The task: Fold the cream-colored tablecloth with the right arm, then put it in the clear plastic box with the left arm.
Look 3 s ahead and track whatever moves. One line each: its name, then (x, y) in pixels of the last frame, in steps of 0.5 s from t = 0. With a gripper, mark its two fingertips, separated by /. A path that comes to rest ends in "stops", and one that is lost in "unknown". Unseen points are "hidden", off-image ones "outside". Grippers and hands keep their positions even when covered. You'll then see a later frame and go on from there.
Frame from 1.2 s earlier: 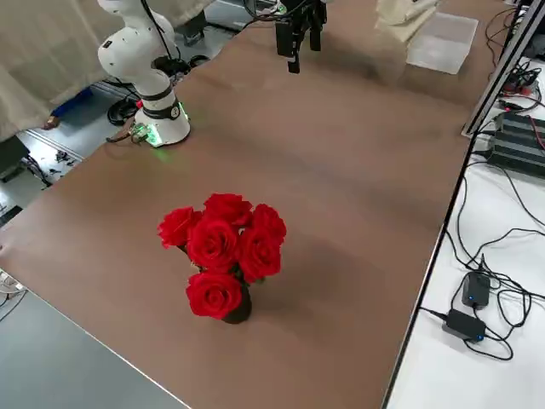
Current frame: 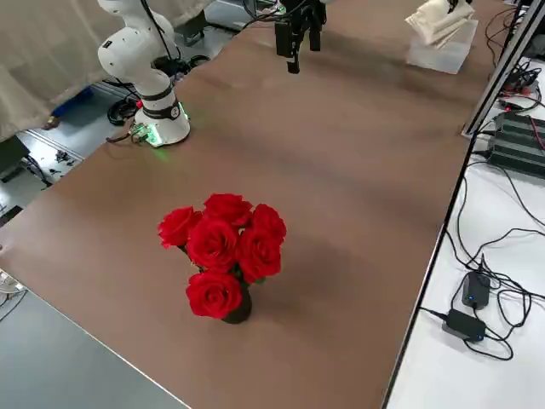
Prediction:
cream-colored tablecloth: (439, 20) (441, 28) (442, 34) (442, 40) stops
robot's left gripper: (451, 12)/(454, 12) (449, 22)/(452, 22) (448, 23)/(457, 23) (456, 4)/outside outside outside outside
robot's right gripper: (295, 71)/(314, 51) (294, 71)/(314, 51) (294, 72)/(314, 52) (293, 72)/(313, 52) (293, 73)/(313, 53) (294, 72)/(313, 52) (297, 60)/(315, 40)

